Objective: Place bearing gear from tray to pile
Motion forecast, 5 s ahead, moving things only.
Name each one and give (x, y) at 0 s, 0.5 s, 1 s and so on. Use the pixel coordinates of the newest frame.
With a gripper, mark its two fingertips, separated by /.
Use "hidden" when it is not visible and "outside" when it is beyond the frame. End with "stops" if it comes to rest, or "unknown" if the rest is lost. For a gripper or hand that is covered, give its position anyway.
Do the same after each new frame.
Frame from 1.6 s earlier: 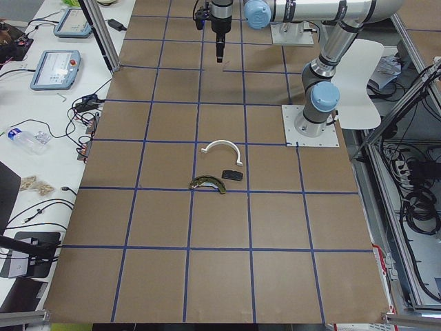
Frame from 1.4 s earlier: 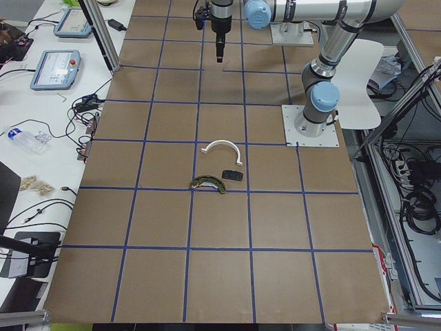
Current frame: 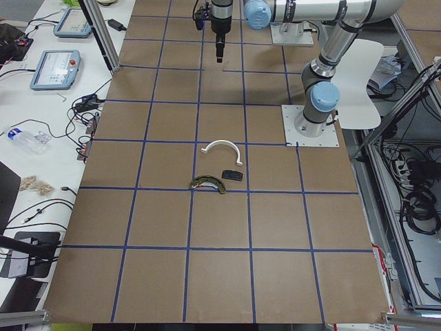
small black bearing gear: hidden hidden hidden (200, 51) (202, 66) (203, 72) stops
robot's left gripper: (220, 63)/(220, 50) (220, 63)/(220, 50) (219, 64)/(219, 50) (218, 66)/(218, 52) (217, 69)/(217, 55) (209, 72)/(210, 59) (200, 71)/(201, 58) (198, 69)/(200, 57) (200, 73)/(203, 61) (201, 76)/(204, 64) (202, 77)/(205, 67)
robot's right gripper: outside outside (200, 17)/(199, 14) (201, 54)/(201, 51) (205, 71)/(205, 67) (201, 61)/(202, 52) (196, 27)/(196, 18) (198, 4)/outside outside outside outside

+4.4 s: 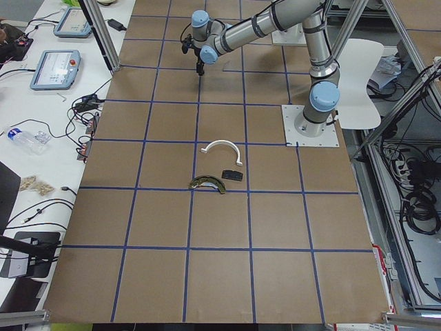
small black bearing gear: (203, 72) (203, 72) (203, 72) (202, 71) (200, 69) (195, 74) (186, 93) (182, 114) (194, 141) (204, 150) (211, 156)
small black bearing gear: hidden hidden hidden hidden hidden hidden hidden (203, 12) (201, 37) (205, 53) (207, 64)
robot's left gripper: (201, 75)/(204, 64) (202, 77)/(205, 66) (202, 77)/(204, 68) (202, 76)/(204, 71) (202, 73)/(203, 70) (196, 72)/(197, 69) (183, 91)/(184, 87) (184, 120)/(185, 116) (195, 143)/(196, 139) (205, 154)/(206, 150) (213, 160)/(214, 156)
robot's right gripper: outside outside outside outside outside outside outside (203, 12)/(203, 10) (200, 39)/(200, 36) (207, 61)/(208, 59) (207, 64)/(208, 58)

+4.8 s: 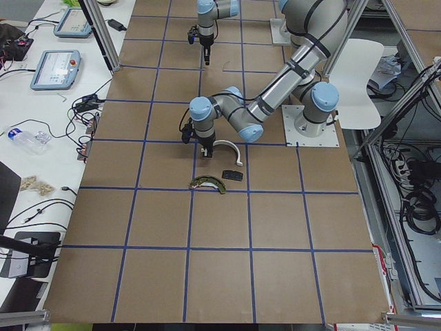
robot's left gripper: (211, 158)/(212, 154) (215, 161)/(216, 157) (213, 164)/(215, 150) (199, 152)/(203, 136) (187, 115)/(190, 101) (191, 86)/(194, 73) (197, 71)/(202, 59) (202, 68)/(208, 57) (203, 71)/(209, 60) (205, 72)/(209, 63) (206, 69)/(207, 66)
robot's right gripper: (209, 65)/(209, 61) (203, 51)/(205, 41) (203, 15)/(206, 5) outside outside outside stops

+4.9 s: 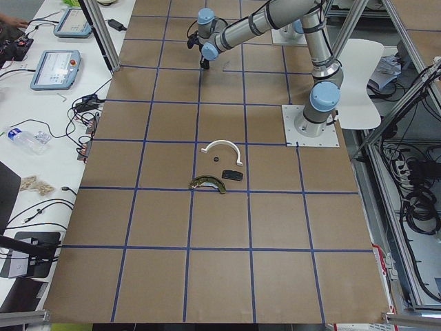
small black bearing gear: (207, 67) (200, 73) (192, 79) (187, 94) (186, 117) (192, 132) (198, 147) (204, 160) (207, 163) (211, 166) (213, 165)
robot's left gripper: (206, 70)/(208, 67) (205, 68)/(206, 65) (196, 74)/(196, 71) (185, 96)/(187, 92) (186, 128)/(188, 124) (193, 153)/(195, 148) (200, 159)/(201, 155) (205, 161)/(206, 157) (206, 163)/(208, 159) (212, 168)/(213, 163) (217, 165)/(218, 161)

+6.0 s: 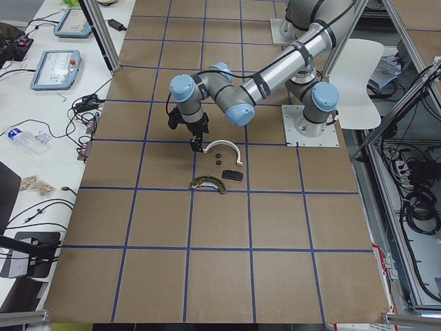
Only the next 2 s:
robot's left gripper: (201, 151)/(206, 133) (198, 113)/(201, 97) (202, 73)/(205, 59) (211, 56)/(214, 43) (214, 54)/(218, 41)

